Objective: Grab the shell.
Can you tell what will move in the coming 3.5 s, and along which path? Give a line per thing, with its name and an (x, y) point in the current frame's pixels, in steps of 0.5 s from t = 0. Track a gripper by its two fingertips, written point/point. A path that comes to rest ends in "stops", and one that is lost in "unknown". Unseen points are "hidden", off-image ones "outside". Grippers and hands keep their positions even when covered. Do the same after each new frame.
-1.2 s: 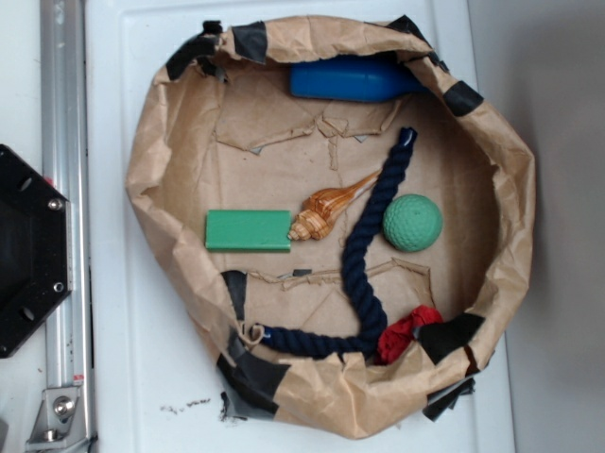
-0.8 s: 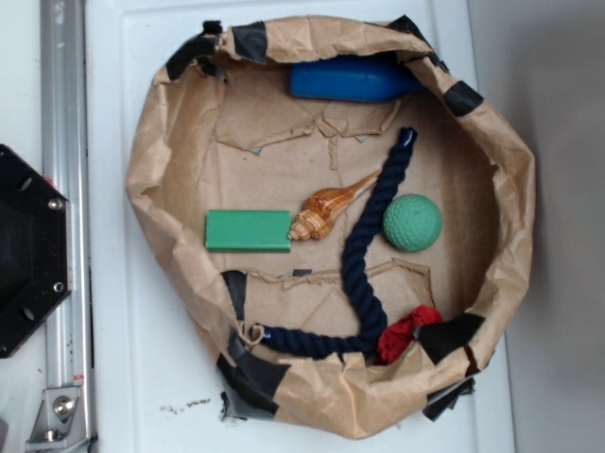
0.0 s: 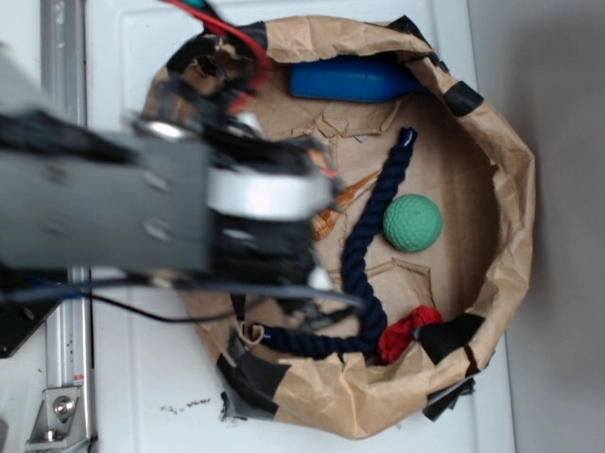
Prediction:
orange spiral seashell: (327, 208) (327, 208) (330, 211) (332, 214) (331, 213) (336, 211) (340, 209) (345, 207)
navy blue rope: (355, 268) (355, 268) (372, 254) (387, 240) stops
green dimpled ball: (412, 223) (412, 223) (428, 216) (442, 207) stops
black robot gripper: (284, 156)/(289, 307) (319, 157)/(321, 302) (349, 150)/(351, 279) (373, 153)/(376, 273) (361, 156)/(364, 271) (348, 166)/(349, 260) (335, 176)/(334, 249) (322, 187)/(319, 238)

